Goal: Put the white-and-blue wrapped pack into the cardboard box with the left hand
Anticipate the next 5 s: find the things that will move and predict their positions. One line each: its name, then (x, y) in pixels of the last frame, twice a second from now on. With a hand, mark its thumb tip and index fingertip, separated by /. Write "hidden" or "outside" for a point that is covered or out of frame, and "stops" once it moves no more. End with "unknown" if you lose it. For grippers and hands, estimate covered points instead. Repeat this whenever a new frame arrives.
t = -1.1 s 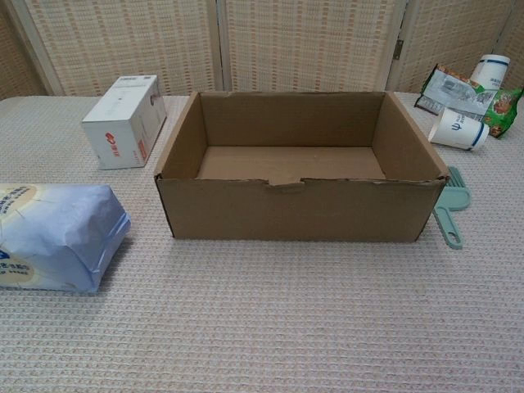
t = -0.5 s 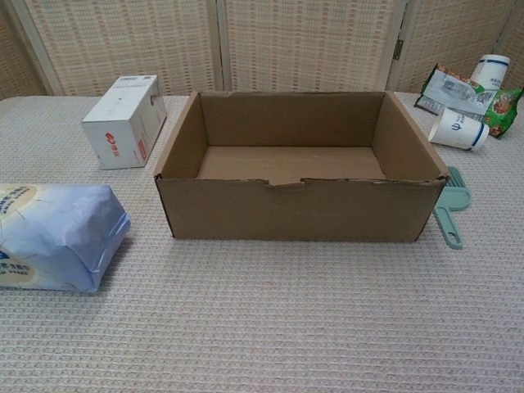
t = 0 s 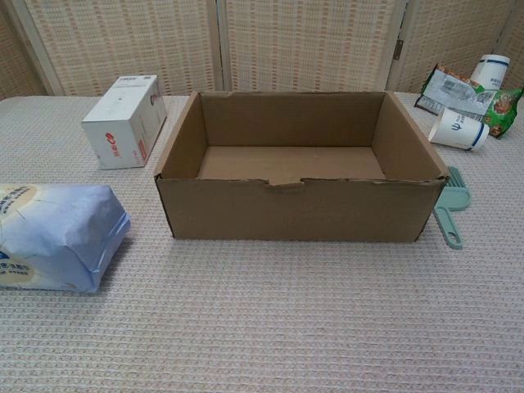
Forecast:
white-and-blue wrapped pack: (52, 237) (52, 237) (52, 237) (52, 237) (46, 241) (33, 194) (34, 75) (157, 60) (280, 69) (314, 67) (303, 90)
left robot hand: outside (0, 239)/(12, 158) (0, 250)/(54, 174) (0, 255)/(67, 188) (2, 262)/(52, 201) (0, 237)/(20, 179) outside (144, 75)/(188, 25) (278, 89)/(312, 37) (309, 88)/(342, 29) (297, 107)/(336, 27)

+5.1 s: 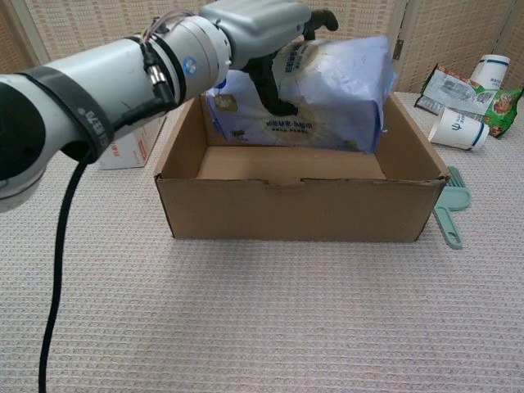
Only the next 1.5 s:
white-and-blue wrapped pack: (301, 95) (298, 154) stops
left robot hand: (295, 111)/(335, 27) (263, 89)/(305, 0) (64, 56)/(86, 0) outside

